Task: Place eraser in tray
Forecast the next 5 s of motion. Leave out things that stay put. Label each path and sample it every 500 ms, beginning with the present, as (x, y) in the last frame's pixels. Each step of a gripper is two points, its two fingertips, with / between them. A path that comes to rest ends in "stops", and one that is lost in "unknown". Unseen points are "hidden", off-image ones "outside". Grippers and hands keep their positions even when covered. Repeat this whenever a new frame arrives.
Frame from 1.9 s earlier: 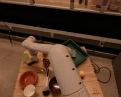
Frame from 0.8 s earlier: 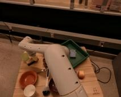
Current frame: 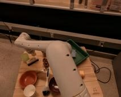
whiteboard eraser: (32, 62) (32, 62) (32, 62) (32, 62) (32, 62) (32, 62) (32, 62) (32, 59) (35, 56) (38, 53) (39, 53)
robot's right gripper: (36, 55)/(35, 54) (38, 59)/(34, 53) (39, 60)/(34, 52) (39, 61)/(34, 53) (39, 62)/(35, 54) (39, 61)/(36, 56) (38, 59)/(37, 58) (36, 56)/(36, 56) (38, 53)/(38, 52) (43, 49)/(43, 48) (47, 48)/(47, 47)

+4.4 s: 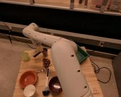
whiteboard eraser: (38, 53) (39, 53) (40, 52) (41, 52) (42, 51) (44, 47) (49, 44) (56, 43) (60, 43) (62, 45) (64, 47)
robot's right gripper: (42, 50)/(42, 49) (47, 48)/(46, 47) (47, 49)/(46, 48) (47, 52)/(45, 46) (47, 49)/(46, 47) (49, 45)/(49, 44) (55, 42)/(55, 41) (62, 41)/(62, 40) (67, 43)/(67, 42) (71, 44)/(71, 44) (72, 47)/(72, 46)

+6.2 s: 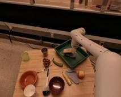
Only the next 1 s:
robot's right gripper: (74, 51)/(74, 51) (74, 54)/(74, 49) (73, 56)/(73, 47)

